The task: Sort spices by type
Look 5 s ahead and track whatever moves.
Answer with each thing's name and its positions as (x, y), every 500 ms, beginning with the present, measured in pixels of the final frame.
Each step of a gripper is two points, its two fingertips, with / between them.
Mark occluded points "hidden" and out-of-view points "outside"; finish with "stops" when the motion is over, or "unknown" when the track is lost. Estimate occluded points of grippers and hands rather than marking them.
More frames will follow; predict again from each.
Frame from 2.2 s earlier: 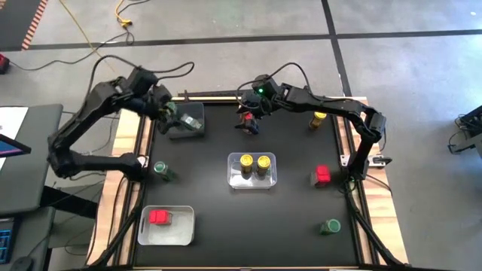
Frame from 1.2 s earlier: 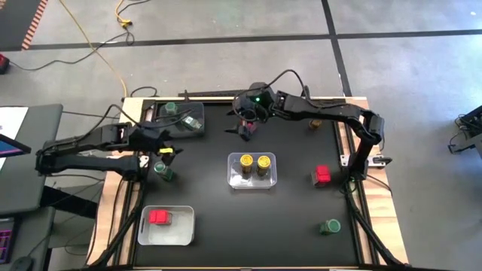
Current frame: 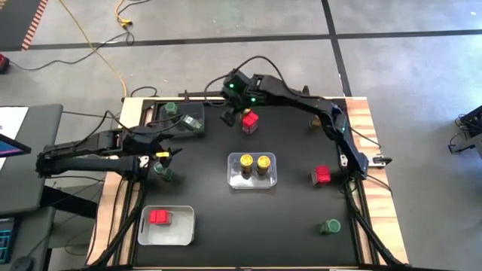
robot's left gripper: (176, 136)/(183, 148) (187, 120)/(194, 135) (193, 96)/(197, 112) (197, 95)/(202, 110) (195, 95)/(203, 109) (195, 95)/(203, 108) (184, 101)/(199, 101) (185, 108)/(197, 98) (189, 122)/(200, 112) (185, 123)/(195, 112) (187, 127)/(197, 118)
robot's right gripper: (219, 120)/(228, 108) (239, 131)/(247, 118) (258, 131)/(267, 119) (263, 131)/(271, 119) (263, 126)/(273, 115) (264, 124)/(274, 115) (265, 125)/(275, 116) (268, 128)/(276, 116) stops

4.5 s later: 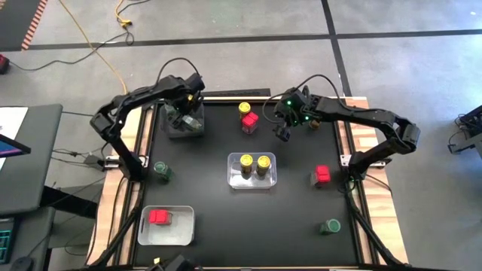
green-capped spice jar: (190, 123) (190, 123) (190, 123) (190, 122) (192, 121) (193, 121) (195, 120) (193, 120) (190, 123) (190, 132) (191, 134)
robot's left gripper: (185, 123)/(195, 112) (187, 127)/(197, 118) (186, 128)/(196, 119) (186, 127)/(194, 119) (191, 129)/(197, 123) (191, 128)/(197, 123) (191, 122)/(197, 116) (190, 110)/(198, 105) (188, 128)/(196, 125) (190, 136)/(198, 135) (190, 137)/(198, 137)
robot's right gripper: (271, 131)/(278, 117) (271, 131)/(277, 116) (271, 130)/(277, 116) (271, 130)/(277, 116) (271, 130)/(277, 116) (270, 130)/(276, 116) (270, 130)/(276, 116) (270, 130)/(276, 115) (265, 127)/(270, 112) (243, 136)/(243, 116) (210, 143)/(207, 123)

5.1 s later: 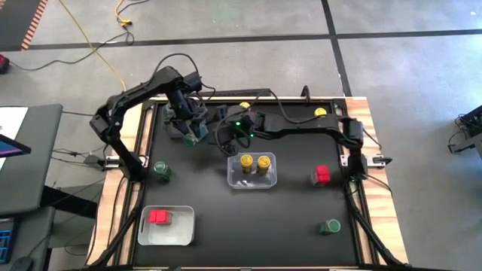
green-capped spice jar: (191, 134) (193, 131) (195, 129) (197, 129) (197, 128) (200, 124) (213, 117) (241, 101) (250, 98) (222, 107) (209, 112)
robot's left gripper: (190, 138)/(199, 138) (192, 137)/(199, 136) (197, 128)/(204, 127) (199, 132)/(206, 131) (200, 131)/(207, 130) (202, 127)/(209, 127) (205, 121)/(214, 122) (189, 93)/(199, 97) (176, 88)/(186, 94) (185, 87)/(194, 93) (191, 83)/(196, 95)
robot's right gripper: (208, 143)/(205, 123) (207, 139)/(206, 120) (206, 135)/(205, 115) (206, 132)/(205, 113) (206, 134)/(205, 122) (209, 131)/(207, 120) (220, 127)/(219, 116) (257, 108)/(259, 98) (259, 110)/(263, 101) (214, 118)/(217, 110) (207, 123)/(209, 115)

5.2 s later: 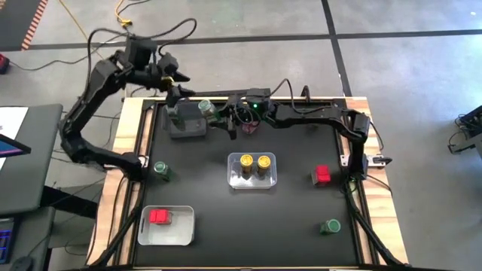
green-capped spice jar: (209, 112) (209, 115) (211, 114) (211, 114) (212, 114) (212, 114) (213, 114) (213, 115) (212, 114) (200, 109) (195, 110)
robot's left gripper: (191, 81)/(195, 93) (200, 95)/(200, 109) (207, 103)/(206, 117) (209, 106)/(209, 120) (210, 112)/(211, 125) (212, 113)/(213, 121) (212, 113)/(213, 121) (211, 112)/(212, 120) (210, 111)/(212, 119) (194, 105)/(196, 114) (188, 111)/(189, 118)
robot's right gripper: (210, 123)/(211, 115) (211, 124)/(211, 115) (212, 124)/(212, 114) (212, 124)/(212, 115) (212, 125)/(212, 115) (212, 125)/(212, 115) (213, 124)/(213, 112) (217, 131)/(215, 118) (224, 126)/(223, 113) (248, 120)/(249, 109) (251, 117)/(252, 105)

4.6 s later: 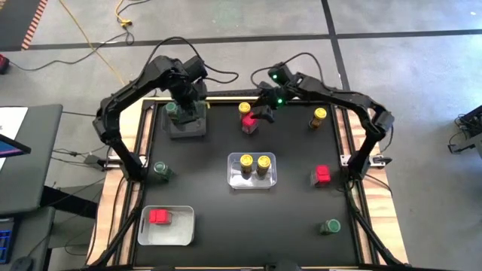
green-capped spice jar: (197, 108) (195, 110) (192, 113) stops
robot's left gripper: (192, 105)/(193, 114) (188, 110)/(189, 117) (190, 113)/(190, 120) (188, 111)/(189, 118) (190, 111)/(190, 118) (189, 109)/(189, 117) (190, 108)/(190, 115) (190, 108)/(190, 115) (190, 107)/(190, 117) (188, 106)/(189, 115) (183, 100)/(186, 110)

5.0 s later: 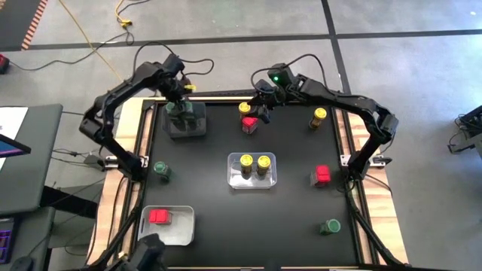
robot's left gripper: (183, 100)/(186, 110) (181, 101)/(189, 108) (207, 106)/(214, 115) (219, 131)/(223, 143) (219, 135)/(223, 148) (226, 138)/(228, 150) (212, 136)/(213, 149) (206, 138)/(208, 151) stops
robot's right gripper: (244, 116)/(247, 105) (244, 116)/(247, 105) (244, 116)/(247, 105) (249, 122)/(252, 111) (252, 122)/(252, 108) (268, 123)/(271, 108) (291, 137)/(304, 127) (309, 156)/(325, 152) (316, 168)/(332, 165) (316, 173)/(331, 171) (317, 178)/(333, 176)

